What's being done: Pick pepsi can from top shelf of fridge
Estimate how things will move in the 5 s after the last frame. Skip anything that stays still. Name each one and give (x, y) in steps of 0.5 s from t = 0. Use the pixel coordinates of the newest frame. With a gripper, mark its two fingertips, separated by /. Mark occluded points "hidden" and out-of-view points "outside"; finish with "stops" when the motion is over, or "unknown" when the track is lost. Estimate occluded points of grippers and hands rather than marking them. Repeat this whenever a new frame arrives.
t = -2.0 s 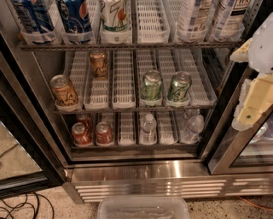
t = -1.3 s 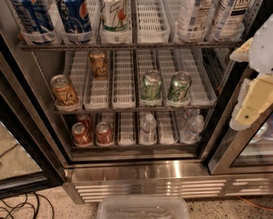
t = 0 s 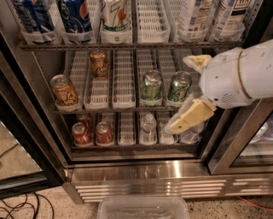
robot gripper: (166, 130)/(184, 60) (147, 122)/(167, 47) (136, 119)/(158, 41) (129, 118)/(154, 39) (114, 131)/(144, 45) (80, 140)/(125, 54) (55, 128)/(115, 55) (49, 109)/(116, 48) (44, 89)/(119, 39) (38, 76)/(115, 25) (31, 63)/(112, 11)

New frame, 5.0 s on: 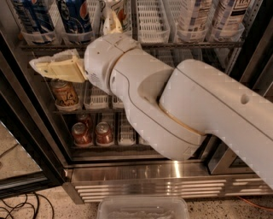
robot gripper: (31, 63)/(112, 11) (21, 60)/(99, 10) (20, 57)/(92, 13) (22, 54)/(91, 16) (25, 53)/(92, 20) (28, 52)/(94, 21) (33, 48)/(99, 19) (37, 42)/(99, 14) (40, 35)/(97, 8) (41, 29)/(97, 5) (44, 26)/(97, 6)

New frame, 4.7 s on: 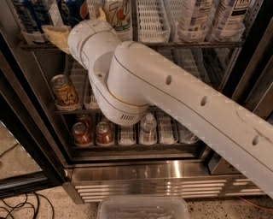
blue Pepsi can: (75, 18) (75, 18) (74, 18) (74, 17) (72, 16) (71, 14) (72, 7) (75, 1) (81, 1) (90, 9) (102, 28)
robot gripper: (42, 27)/(98, 5) (44, 26)/(97, 6) (48, 24)/(93, 8) (52, 22)/(89, 9) (52, 20)/(87, 7) (53, 19)/(87, 6) (54, 11)/(89, 3) (57, 3)/(94, 0) (61, 0)/(102, 0) (67, 15)/(111, 5) (79, 47)/(122, 21)

